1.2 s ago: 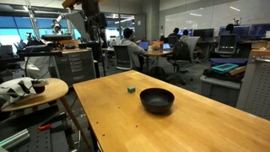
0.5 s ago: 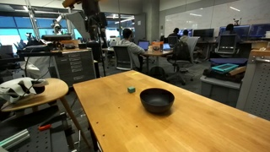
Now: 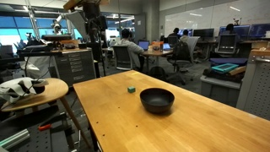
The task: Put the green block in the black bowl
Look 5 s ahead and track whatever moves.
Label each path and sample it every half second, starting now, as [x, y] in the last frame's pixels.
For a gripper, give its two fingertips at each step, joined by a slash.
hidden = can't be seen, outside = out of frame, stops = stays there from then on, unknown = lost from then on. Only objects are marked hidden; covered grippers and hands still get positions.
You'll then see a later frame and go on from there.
gripper: [104, 40]/[94, 43] [107, 47]/[98, 49] [114, 56]/[105, 57] [122, 65]/[113, 65] [125, 72]/[117, 71] [127, 79]/[119, 77] [130, 84]/[123, 82] [131, 87]/[125, 85] [131, 89]/[125, 86] [134, 91]/[128, 88] [134, 90]/[132, 89]

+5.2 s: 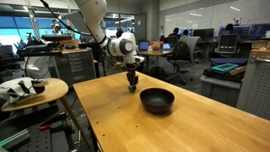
green block: [132, 89] [134, 85] [142, 79] [150, 73] [153, 72] [153, 80] [151, 89] [153, 96] [158, 102] [161, 103] [162, 103]
gripper: [135, 89]/[132, 88] [136, 86]/[134, 85] [146, 81]/[143, 80] [155, 72]/[152, 71] [159, 72]/[155, 71] [158, 82]/[154, 81] [156, 91]/[152, 89] [158, 98]/[154, 96] [163, 103]/[158, 100] [169, 94]/[160, 88] [176, 80]/[164, 77]

